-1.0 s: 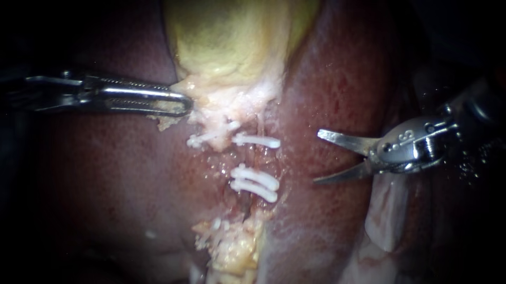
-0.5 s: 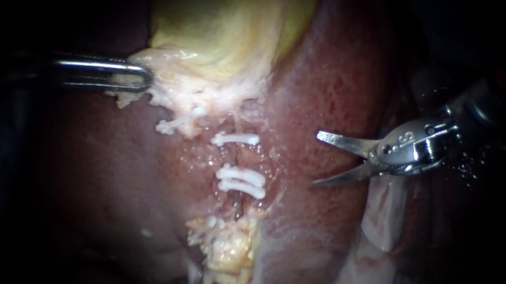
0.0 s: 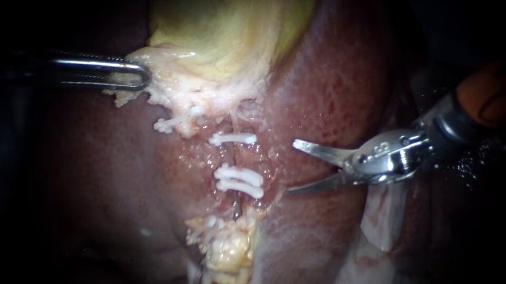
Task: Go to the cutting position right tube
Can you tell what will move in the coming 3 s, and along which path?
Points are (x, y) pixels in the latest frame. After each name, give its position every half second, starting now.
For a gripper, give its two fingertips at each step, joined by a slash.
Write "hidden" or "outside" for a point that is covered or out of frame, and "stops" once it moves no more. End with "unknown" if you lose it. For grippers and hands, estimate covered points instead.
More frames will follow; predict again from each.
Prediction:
thin tube with three white clips: (236, 166) (236, 166) (238, 166) (239, 166) (236, 169) (234, 172) (232, 175)
right scissors gripper: (293, 144)/(285, 191) (260, 141)/(250, 181) (243, 145)/(235, 181) (223, 150)/(228, 189) (202, 153)/(208, 192) (188, 161)/(195, 199) (181, 170)/(190, 208)

